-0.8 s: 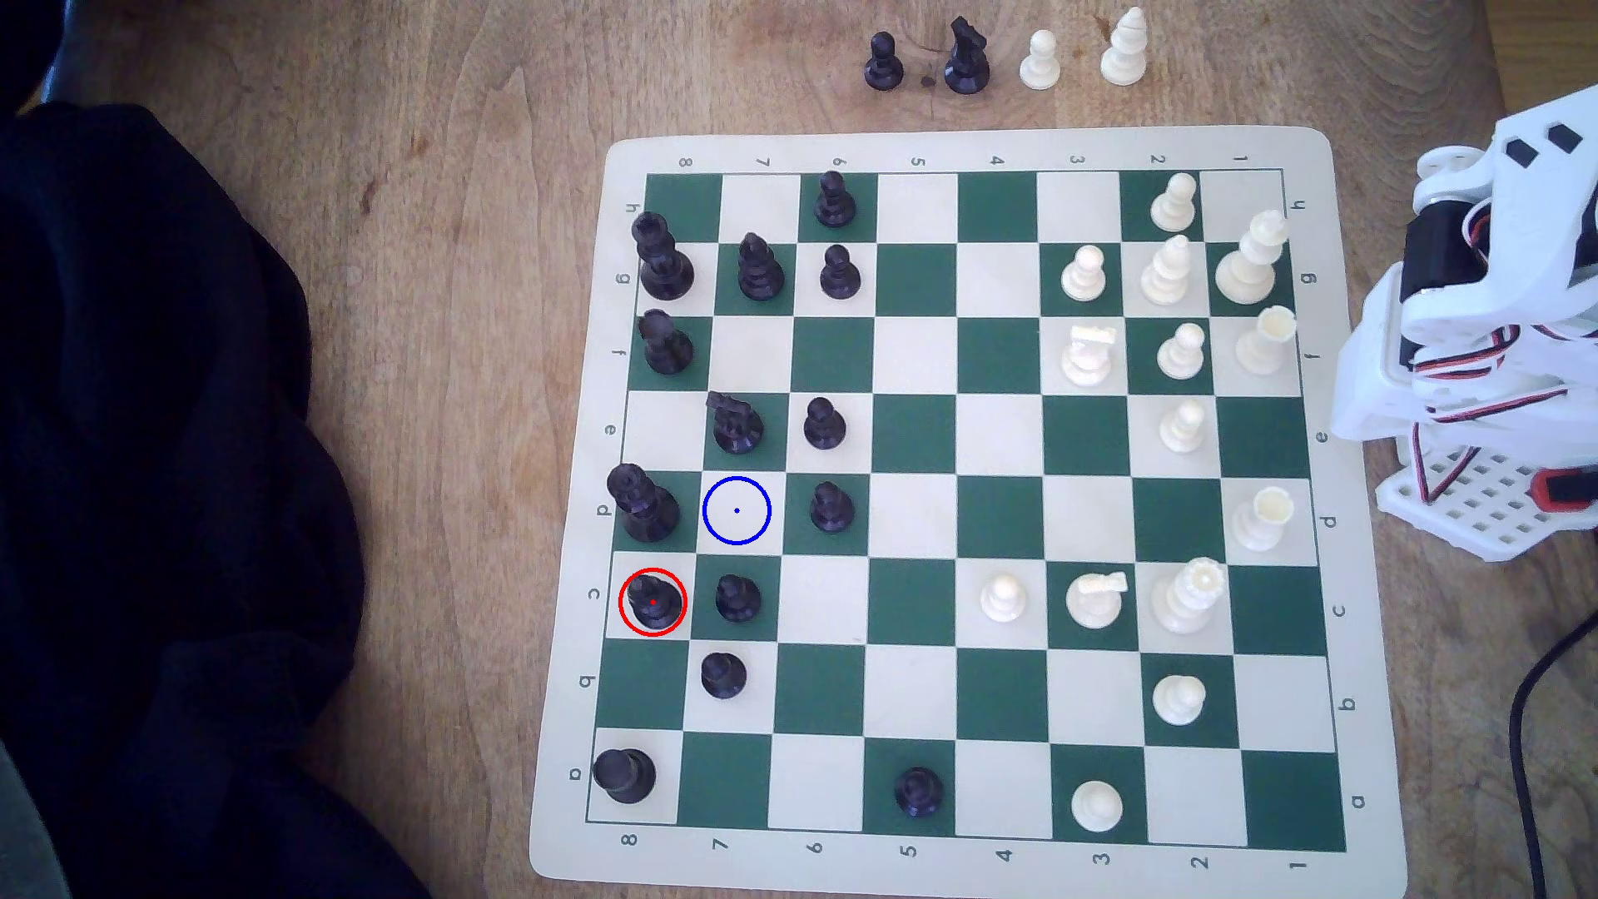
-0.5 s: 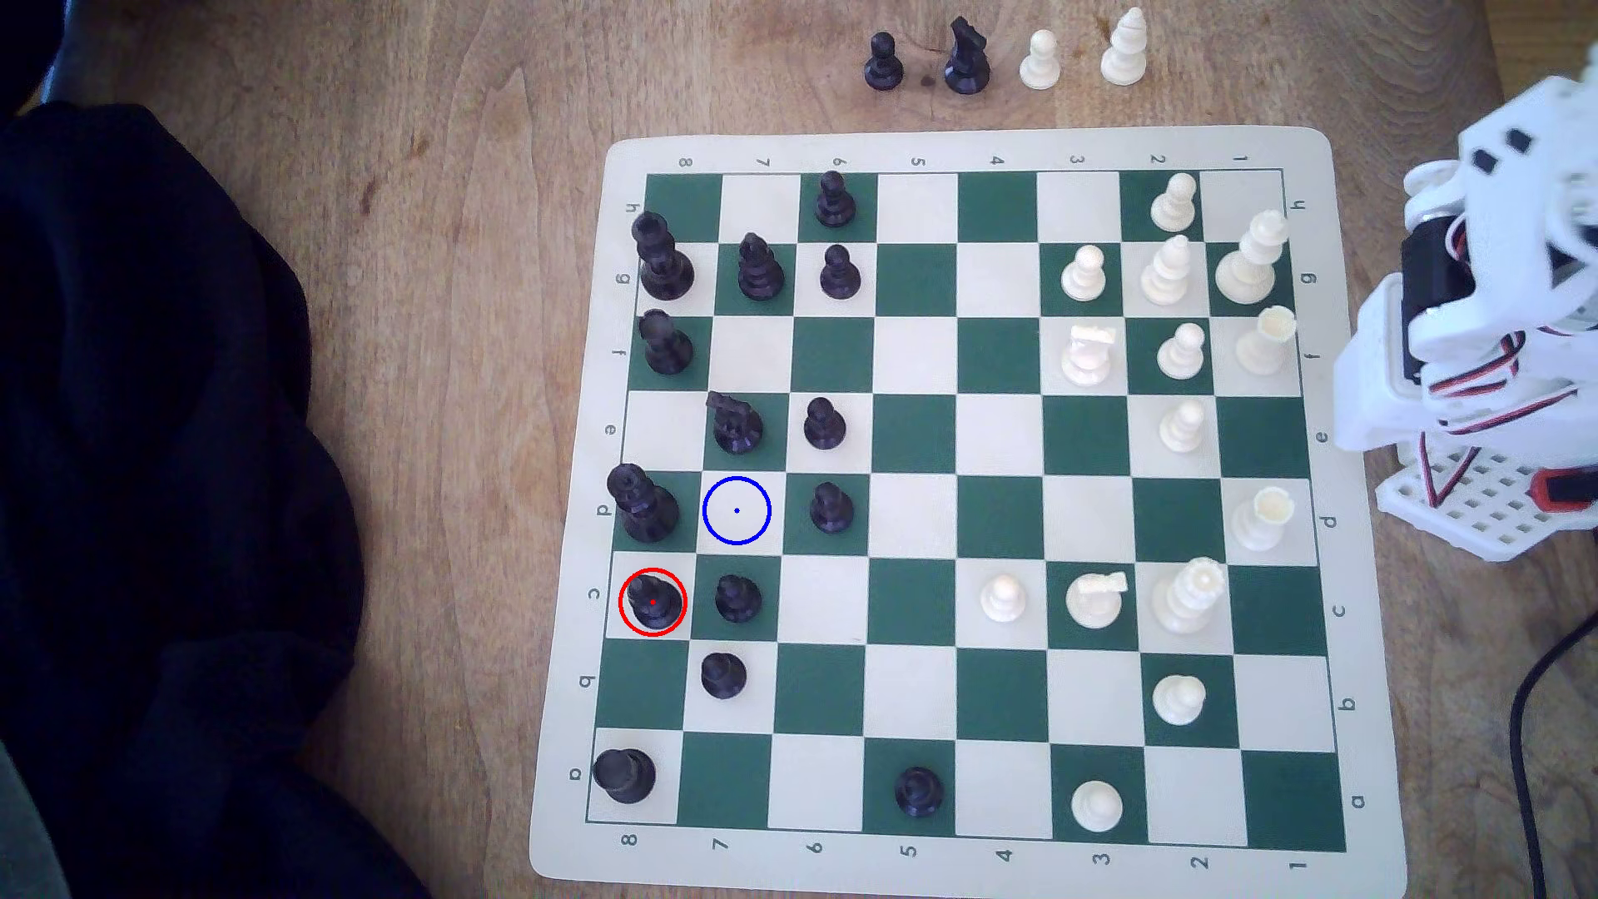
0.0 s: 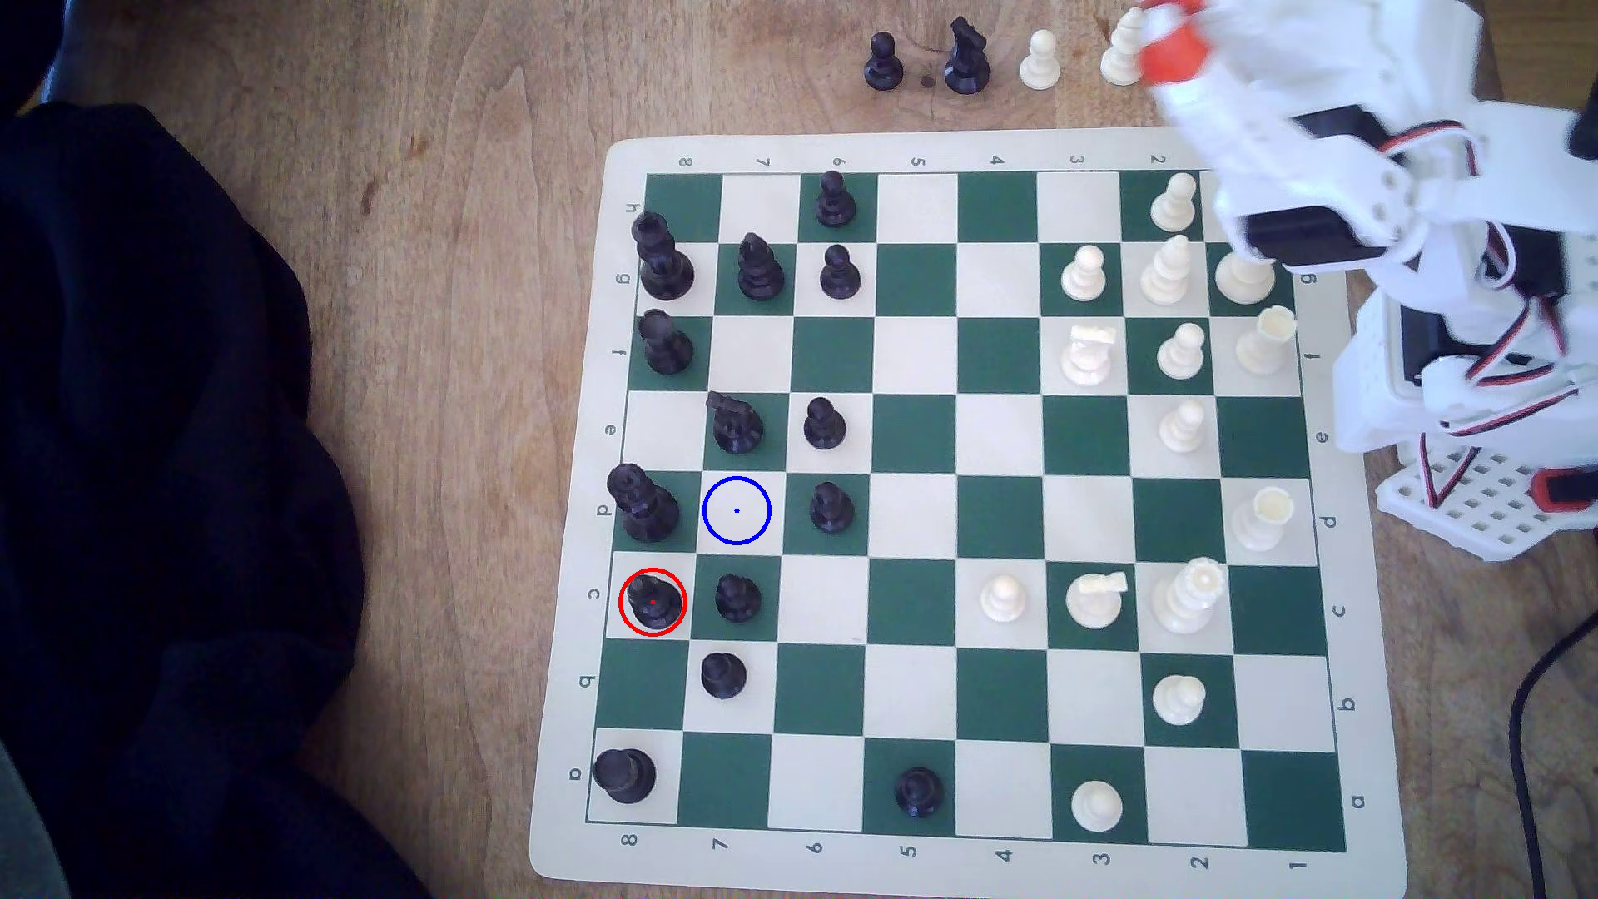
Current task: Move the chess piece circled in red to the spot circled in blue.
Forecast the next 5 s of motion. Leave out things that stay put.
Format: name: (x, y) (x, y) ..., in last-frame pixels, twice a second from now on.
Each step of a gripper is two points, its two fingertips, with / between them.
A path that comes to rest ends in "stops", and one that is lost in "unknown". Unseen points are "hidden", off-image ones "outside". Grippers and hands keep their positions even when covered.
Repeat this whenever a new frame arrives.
black chess bishop: (654, 599) (654, 599) (654, 599) (654, 599) (654, 599) (654, 599) (654, 599) (653, 598) (632, 577) (702, 516) (723, 477)
gripper: (1103, 59)/(1103, 58) (837, 327)/(837, 327) (750, 520)/(748, 510) (708, 591)/(699, 551) (650, 603)/(642, 556) (641, 594)/(634, 548) (630, 600)/(623, 556) (634, 610)/(631, 590) (565, 593)/(562, 573) (704, 560)/(700, 541) (695, 501)/(692, 482)

